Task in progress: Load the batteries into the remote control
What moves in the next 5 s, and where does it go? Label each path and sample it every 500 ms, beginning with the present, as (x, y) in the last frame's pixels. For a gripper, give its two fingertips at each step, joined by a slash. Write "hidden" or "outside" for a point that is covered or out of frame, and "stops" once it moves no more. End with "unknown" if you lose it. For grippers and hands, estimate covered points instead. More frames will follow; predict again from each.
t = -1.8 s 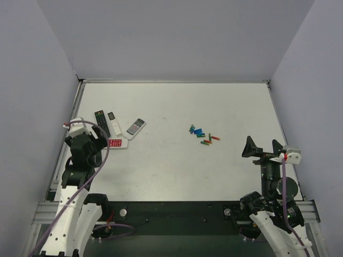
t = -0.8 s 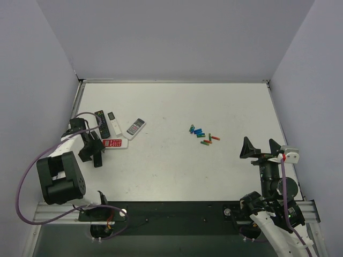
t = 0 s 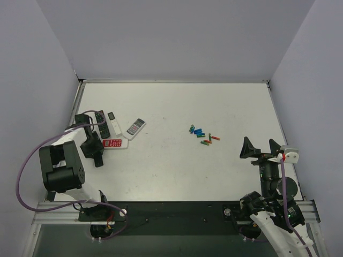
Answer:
slim black remote control: (97, 152) (101, 148) (129, 139) (166, 140) (175, 142) (184, 144) (195, 140) (198, 147) (199, 146) (193, 144) (179, 143)
black battery cover: hidden hidden (129, 129) (167, 128) (177, 129) (187, 130) (200, 127) hidden hidden hidden (186, 132)
robot's left gripper: (93, 157)/(101, 153) (95, 153)/(103, 150) (127, 143)/(134, 141) (170, 141)/(175, 141) (182, 142)/(185, 143) (185, 146)/(187, 147) (182, 147)/(191, 153) (186, 147)/(198, 155) (192, 149)/(200, 154) (194, 151)/(196, 152) (177, 147)/(179, 148)
robot's right gripper: (245, 136)/(270, 138) (242, 137)/(266, 137) (209, 142)/(227, 133) (184, 145)/(193, 141) (180, 136)/(184, 133) (181, 133)/(182, 132) (193, 128)/(197, 129) (196, 138)/(201, 141) (196, 138)/(201, 142) (195, 135)/(199, 140) (193, 130)/(206, 137)

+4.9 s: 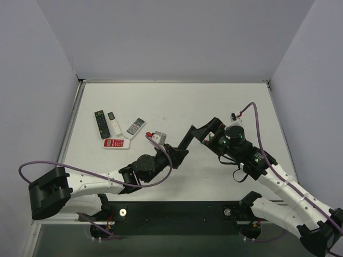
slim black remote control: (184, 142) (169, 144) (169, 151) (170, 160) (167, 159) (164, 158) (161, 157) (157, 157) (154, 158) (155, 159) (158, 161)
black battery cover: (190, 131) (178, 134) (180, 143) hidden hidden hidden hidden hidden hidden hidden hidden
robot's left gripper: (185, 149)/(188, 150) (172, 151)/(174, 151) (167, 161)/(169, 161) (165, 168)/(166, 169) (163, 170)/(165, 170) (162, 169)/(163, 169) (156, 164)/(157, 165) (152, 165)/(153, 166) (148, 164)/(149, 165) (150, 166)/(151, 167) (156, 168)/(157, 168)
robot's right gripper: (192, 132)/(204, 142) (187, 136)/(198, 134) (184, 165)/(189, 146) (181, 171)/(180, 151) (176, 167)/(174, 155) (174, 162)/(173, 154) (170, 159)/(169, 150) (168, 160)/(167, 151) (166, 159)/(166, 151) (168, 162)/(167, 153) (173, 164)/(172, 156)

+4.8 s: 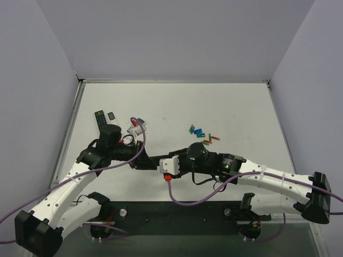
slim black remote control: (158, 160) (159, 163) (156, 163) (152, 162) (153, 160) (155, 161) (157, 160) (161, 150) (160, 148) (159, 147) (146, 148)
black battery cover: hidden hidden hidden (160, 162) hidden hidden hidden hidden hidden hidden (176, 159)
robot's left gripper: (155, 167)/(156, 167) (159, 168)/(160, 168) (157, 168)/(159, 168) (153, 168)/(155, 167) (152, 166)/(154, 166) (157, 166)/(158, 166) (155, 164)/(158, 165) (145, 145)/(155, 147) (153, 144)/(162, 144) (160, 140)/(161, 140) (143, 142)/(145, 141)
robot's right gripper: (171, 163)/(171, 154) (175, 166)/(175, 158) (178, 167)/(179, 159) (185, 169)/(187, 159) (176, 168)/(179, 150) (168, 170)/(169, 153) (167, 165)/(167, 157) (165, 161)/(168, 154) (161, 163)/(165, 157) (161, 162)/(166, 156) (174, 149)/(191, 138)

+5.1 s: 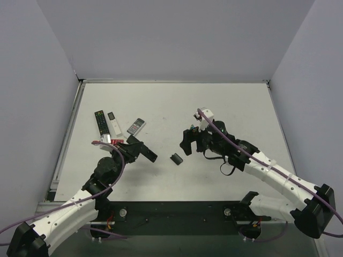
slim black remote control: (142, 149) (145, 154) (148, 158) (149, 158) (150, 158) (152, 153) (157, 147) (158, 146) (158, 149) (156, 152) (153, 155)
green battery: hidden hidden (210, 137) (211, 135) (212, 134) (207, 129) (190, 139) (177, 150) (176, 157) (182, 160) (187, 164)
robot's left gripper: (140, 143)/(142, 142) (146, 150)/(147, 149) (148, 152)/(149, 152) (149, 153)/(150, 152) (149, 153)/(150, 152) (151, 148)/(152, 147) (157, 140)/(158, 140) (159, 139)/(159, 139) (158, 143)/(159, 142) (152, 148)/(153, 147) (151, 150)/(152, 150)
robot's right gripper: (180, 145)/(198, 136) (208, 129)/(221, 131) (209, 129)/(213, 130) (209, 134)/(212, 134) (209, 134)/(211, 134) (206, 124)/(208, 124) (189, 133)/(190, 132) (174, 144)/(175, 143) (171, 150)/(173, 149) (185, 162)/(187, 161) (186, 166)/(190, 164)

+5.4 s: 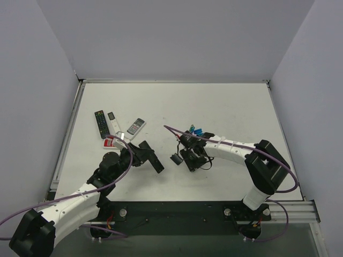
slim black remote control: (152, 157) (153, 157) (153, 157) (154, 157) (155, 158) stops
green battery: (192, 168) (187, 167) (182, 166) (177, 165) (171, 165) (168, 166) (167, 167) stops
robot's left gripper: (151, 150)/(153, 150) (152, 150)/(153, 150) (152, 150)/(153, 150) (153, 149)/(154, 149) (155, 151)/(156, 151) (159, 152)/(160, 152) stops
robot's right gripper: (191, 170)/(196, 168) (193, 172)/(196, 170) (193, 172)/(195, 170) (189, 170)/(190, 169) (175, 171)/(177, 170) (174, 174)/(175, 173) (172, 174)/(174, 173) stops

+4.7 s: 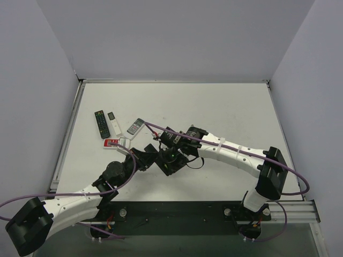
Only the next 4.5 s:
slim black remote control: (158, 160) (157, 160) (156, 159) (146, 157) (145, 158) (148, 160) (149, 162) (150, 162) (151, 162) (154, 157)
green battery: (166, 166) (166, 166) (169, 166) (196, 164) (193, 166) stops
red-orange battery: hidden hidden hidden hidden hidden hidden (215, 138) (216, 138) (216, 137) (206, 127)
robot's left gripper: (159, 153)/(159, 153) (159, 153)/(159, 153) (157, 153)/(158, 152) (144, 150)/(145, 150) (144, 152)/(146, 152) (145, 153)/(147, 153) (151, 155)/(152, 155) (151, 156)/(152, 156) (151, 156)/(152, 156) (154, 151)/(155, 151)
robot's right gripper: (171, 173)/(173, 172) (170, 174)/(173, 171) (170, 172)/(172, 171) (198, 167)/(199, 167) (193, 169)/(198, 168) (191, 151)/(202, 147) (207, 137)/(216, 133) (212, 139)/(217, 135) (216, 138)/(217, 137) (206, 125)/(207, 124)

